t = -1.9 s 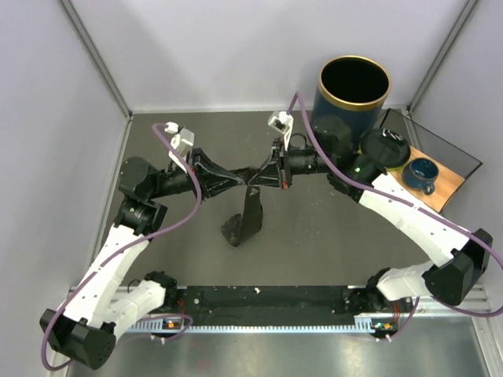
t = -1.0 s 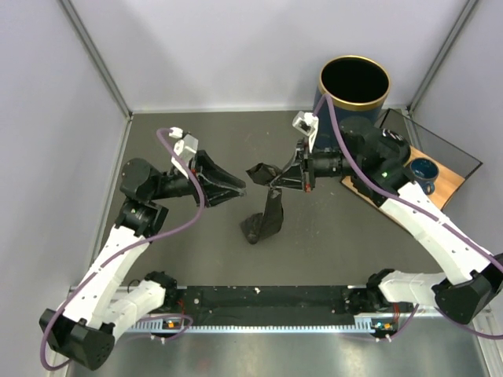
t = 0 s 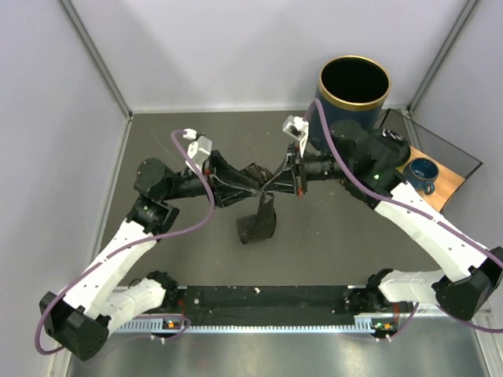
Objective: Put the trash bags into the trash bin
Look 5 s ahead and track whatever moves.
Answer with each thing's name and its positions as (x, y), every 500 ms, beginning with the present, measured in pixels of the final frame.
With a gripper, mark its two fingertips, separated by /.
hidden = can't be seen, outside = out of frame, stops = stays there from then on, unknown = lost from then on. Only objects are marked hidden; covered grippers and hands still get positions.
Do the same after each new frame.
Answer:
black trash bag: (262, 206) (263, 207) (263, 209) (264, 213) (265, 211) (264, 196) (258, 176) (260, 171) (261, 166) (260, 162) (256, 161)
robot's left gripper: (259, 184)/(259, 192) (252, 185)/(253, 198) (254, 181)/(256, 195) (260, 187)/(260, 187) (259, 191)/(259, 191) (242, 181)/(242, 181) (241, 164)/(246, 181) (237, 165)/(250, 180) (229, 173)/(240, 182) (241, 159)/(249, 160) (252, 158)/(257, 160)
robot's right gripper: (262, 187)/(262, 187) (265, 189)/(265, 189) (266, 193)/(266, 193) (263, 200)/(265, 190) (262, 193)/(263, 189) (280, 179)/(280, 179) (281, 165)/(281, 165) (271, 161)/(271, 161) (274, 144)/(274, 144) (266, 145)/(266, 145) (258, 146)/(258, 146)

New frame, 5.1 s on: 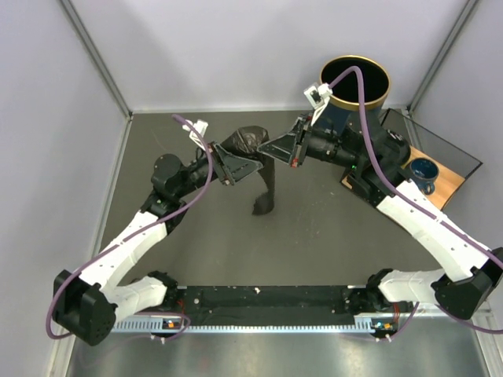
black trash bag: (255, 160) (250, 163) (253, 164) (269, 159) (273, 160) (262, 165) (257, 161) (252, 156) (250, 157) (250, 157) (257, 159)
robot's left gripper: (256, 162)/(262, 164) (253, 167)/(257, 171) (254, 162)/(257, 167) (244, 159)/(244, 159) (247, 167)/(253, 177) (256, 158)/(262, 160) (264, 169)/(265, 170) (238, 164)/(238, 164) (238, 151)/(238, 151) (241, 155)/(241, 155) (231, 130)/(231, 130)
robot's right gripper: (258, 146)/(258, 146) (264, 144)/(264, 144) (264, 147)/(264, 147) (281, 138)/(281, 138) (282, 130)/(282, 130) (264, 146)/(264, 146) (257, 137)/(257, 137) (285, 129)/(285, 129) (271, 164)/(282, 167) (257, 158)/(264, 158) (269, 166)/(269, 166)

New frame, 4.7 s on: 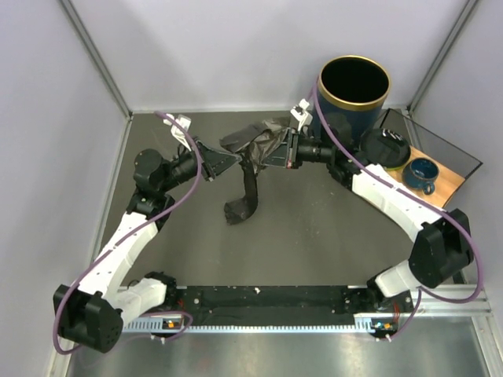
black trash bag: (250, 158) (262, 160) (266, 170) (255, 164) (251, 183) (253, 204) (269, 210) (291, 234) (289, 244) (286, 252) (280, 243)
robot's left gripper: (241, 156)/(241, 156) (230, 135)/(236, 138) (242, 183)/(249, 189) (241, 180)/(241, 180) (229, 189)/(229, 189) (239, 213)/(239, 213) (222, 202)/(230, 228) (241, 172)/(239, 205) (264, 191)/(256, 222) (279, 233)/(264, 261) (263, 232)/(263, 232)
robot's right gripper: (261, 162)/(261, 162) (270, 165)/(270, 165) (266, 161)/(266, 161) (271, 166)/(271, 166) (282, 175)/(283, 172) (264, 175)/(266, 172) (271, 178)/(271, 178) (281, 224)/(281, 224) (284, 245)/(284, 245) (284, 253)/(284, 253) (298, 252)/(293, 246)

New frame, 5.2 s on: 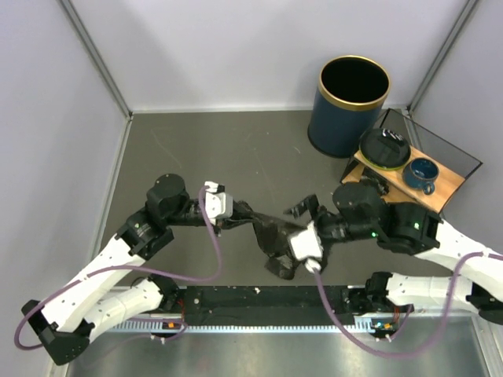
black trash bag: (277, 240) (275, 233) (272, 230) (270, 233) (267, 234) (264, 235) (262, 229) (262, 226) (267, 231) (267, 235) (267, 236)
robot's left gripper: (260, 219)/(260, 219) (261, 209)/(261, 209) (238, 208)/(242, 236) (260, 214)/(260, 215) (244, 226)/(244, 226) (256, 214)/(256, 214) (254, 207)/(254, 207) (249, 214)/(249, 233) (247, 205)/(247, 229) (258, 209)/(257, 226) (260, 218)/(259, 234)
robot's right gripper: (296, 246)/(285, 213) (261, 212)/(261, 199) (275, 211)/(275, 211) (270, 216)/(270, 216) (277, 215)/(277, 215) (269, 233)/(265, 212) (259, 210)/(259, 210) (266, 202)/(266, 202) (267, 213)/(267, 213) (265, 219)/(265, 219) (265, 220)/(265, 220)

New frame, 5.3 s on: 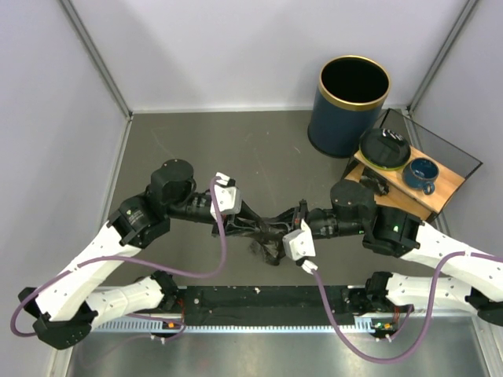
black trash bag: (267, 237) (265, 238) (248, 193) (246, 193) (244, 194) (242, 195) (242, 194) (242, 194) (257, 200) (262, 206) (260, 210)
robot's left gripper: (262, 221)/(261, 229) (255, 216)/(255, 216) (232, 164)/(232, 164) (232, 168)/(232, 168) (232, 172)/(232, 172) (232, 169)/(232, 169) (233, 170)/(233, 170) (232, 177)/(232, 177) (215, 178)/(222, 184) (223, 173)/(237, 190) (228, 183)/(239, 193)
robot's right gripper: (264, 222)/(264, 222) (262, 223)/(258, 200) (267, 191)/(272, 174) (229, 193)/(240, 179) (242, 188)/(249, 181) (257, 189)/(261, 185) (249, 191)/(259, 188) (249, 182)/(249, 182) (280, 181)/(280, 181) (270, 187)/(270, 187) (270, 190)/(270, 190)

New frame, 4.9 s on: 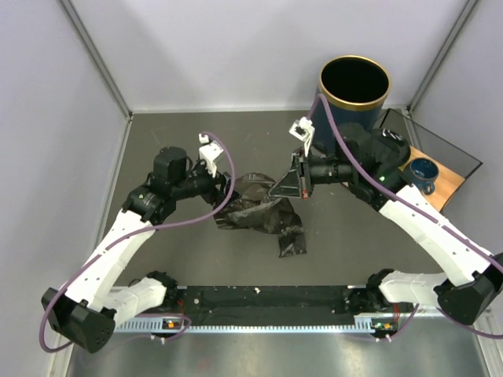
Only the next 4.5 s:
black trash bag: (262, 211) (249, 197) (249, 195) (259, 200) (263, 207) (257, 207) (252, 192) (244, 192) (243, 195) (252, 180)
robot's left gripper: (228, 181)/(241, 194) (202, 166)/(213, 175) (217, 171)/(227, 188) (231, 182)/(240, 200) (225, 164)/(232, 189) (237, 186)/(237, 187) (228, 185)/(228, 185) (234, 180)/(234, 180) (234, 180)/(234, 180) (207, 155)/(207, 155)
robot's right gripper: (269, 192)/(269, 192) (287, 188)/(287, 188) (287, 180)/(287, 180) (277, 175)/(277, 175) (272, 190)/(272, 190) (266, 186)/(266, 186) (247, 147)/(255, 136) (265, 186)/(280, 176) (260, 192)/(261, 192) (298, 175)/(298, 175)

